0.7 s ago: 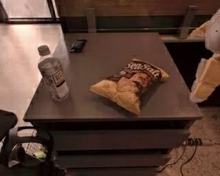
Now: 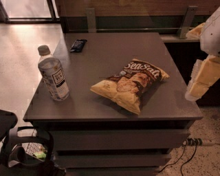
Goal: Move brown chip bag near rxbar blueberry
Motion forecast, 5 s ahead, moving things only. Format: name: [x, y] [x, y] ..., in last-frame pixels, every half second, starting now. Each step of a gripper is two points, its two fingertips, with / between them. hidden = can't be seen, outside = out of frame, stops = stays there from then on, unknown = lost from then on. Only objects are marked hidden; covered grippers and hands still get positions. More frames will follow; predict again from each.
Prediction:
brown chip bag: [131, 85] [131, 85] [131, 85] [131, 85] [129, 85] [128, 84] [127, 83] [129, 79] [133, 73] [136, 64] [137, 52]
robot gripper: [189, 99]/[187, 35] [171, 98]/[165, 41] [158, 102]/[150, 50] [146, 109]/[136, 61] [139, 110]/[128, 67] [133, 108]/[124, 71] [131, 101]/[124, 74] [132, 94]/[126, 74] [136, 85]/[130, 67] [139, 74]/[133, 59] [141, 60]/[135, 45]

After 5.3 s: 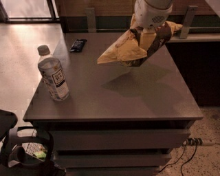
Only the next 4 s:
brown chip bag: [138, 43] [130, 29] [120, 23] [116, 28] [112, 33] [107, 38] [100, 43] [97, 43] [96, 43]
robot gripper: [143, 51]/[136, 37] [137, 36]/[129, 23] [131, 29]/[122, 16] [125, 34]/[117, 21] [120, 39]/[112, 26] [115, 43]/[106, 31] [108, 47]/[100, 35] [106, 47]/[97, 35] [104, 47]/[95, 35]

